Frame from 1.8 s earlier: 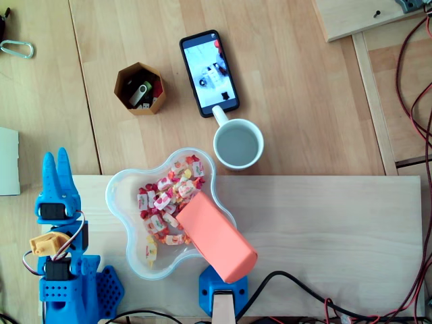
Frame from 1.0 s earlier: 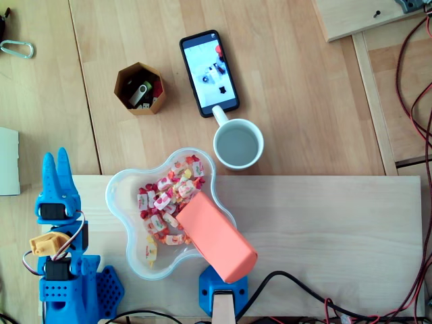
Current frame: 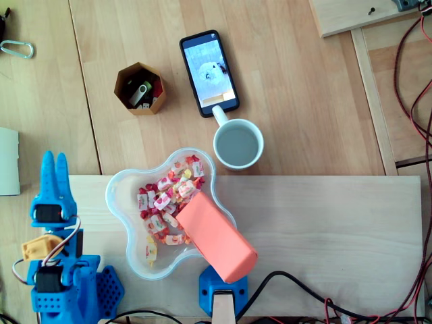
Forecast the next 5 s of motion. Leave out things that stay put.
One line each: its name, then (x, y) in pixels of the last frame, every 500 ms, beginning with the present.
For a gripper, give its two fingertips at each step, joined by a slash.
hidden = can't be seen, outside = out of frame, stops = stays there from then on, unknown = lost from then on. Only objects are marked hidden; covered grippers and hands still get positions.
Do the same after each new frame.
orange plastic bracket: (43, 248) (63, 233) (88, 150) (60, 66) (35, 44) (38, 43) (41, 42) stops
gripper: (62, 151)/(53, 148) (96, 157)/(99, 152) (143, 164)/(159, 163) (113, 149)/(126, 147) (125, 152)/(139, 150) (174, 179)/(198, 193) (160, 195)/(181, 215) (156, 188)/(177, 207) (152, 194)/(172, 213) (148, 201)/(168, 219) (154, 193)/(174, 211)

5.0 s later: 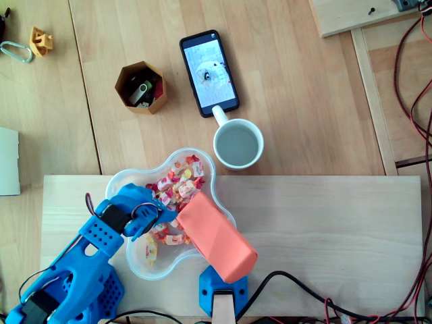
pink and white wrapped candy: (163, 200) (163, 200) (159, 196) (159, 193) (167, 179) (197, 180) (230, 157) (248, 137) (244, 134) (240, 131) (240, 138)
gripper: (154, 193)/(174, 211) (153, 196)/(173, 214) (152, 198)/(161, 206) (152, 198)/(157, 203) (163, 178)/(169, 183) (196, 183)/(201, 189) (228, 153)/(232, 160) (246, 133)/(251, 139) (236, 124)/(242, 130) (235, 126)/(241, 131) (237, 143)/(242, 149)

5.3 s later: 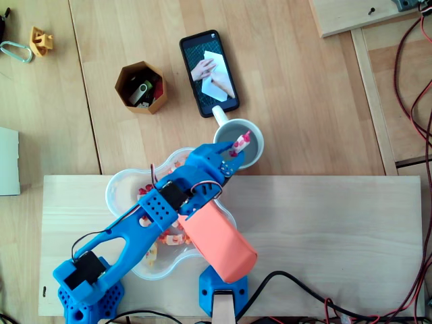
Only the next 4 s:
gripper: (237, 143)/(243, 149) (237, 141)/(252, 156) (194, 116)/(211, 129) (83, 140)/(99, 138) (40, 147)/(35, 150) outside outside outside (1, 157)/outside

